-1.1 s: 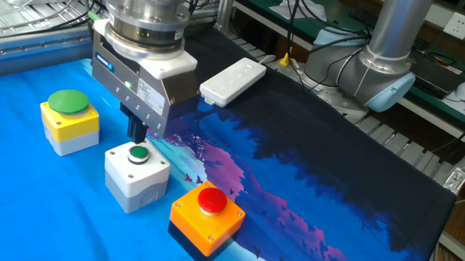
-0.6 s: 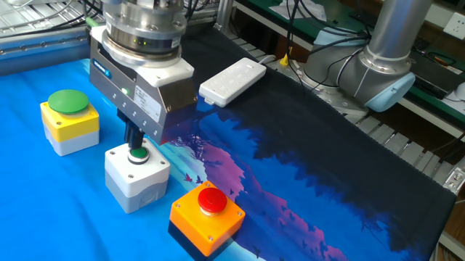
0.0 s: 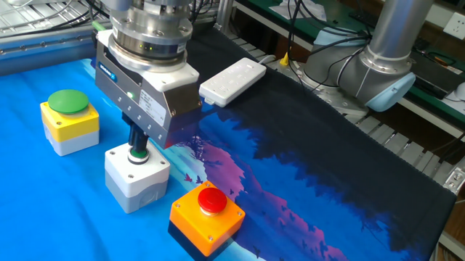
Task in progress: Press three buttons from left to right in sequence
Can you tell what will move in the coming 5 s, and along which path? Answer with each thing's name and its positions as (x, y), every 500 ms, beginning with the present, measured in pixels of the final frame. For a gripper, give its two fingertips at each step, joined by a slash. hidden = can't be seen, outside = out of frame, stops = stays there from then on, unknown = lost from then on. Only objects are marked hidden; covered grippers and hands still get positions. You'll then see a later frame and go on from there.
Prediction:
gripper: (140, 148)/(137, 145) (141, 149)/(138, 147) (142, 151)/(140, 148) (143, 152)/(140, 149) (144, 143)/(141, 140) (152, 131)/(150, 128) (171, 139)/(168, 136) (178, 144)/(175, 141) (185, 149)/(181, 146) (212, 181)/(208, 178) (221, 195)/(217, 192)

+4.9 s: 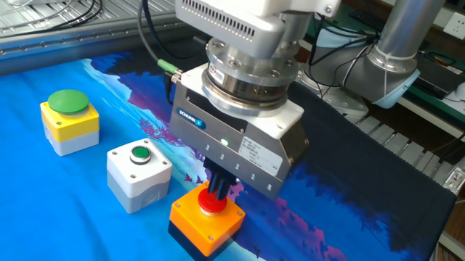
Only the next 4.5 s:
gripper: (221, 193)/(217, 190) (218, 197)/(214, 194) (213, 202)/(208, 199) (213, 205)/(208, 202) (214, 203)/(210, 200) (214, 203)/(210, 200) (215, 204)/(211, 201) stops

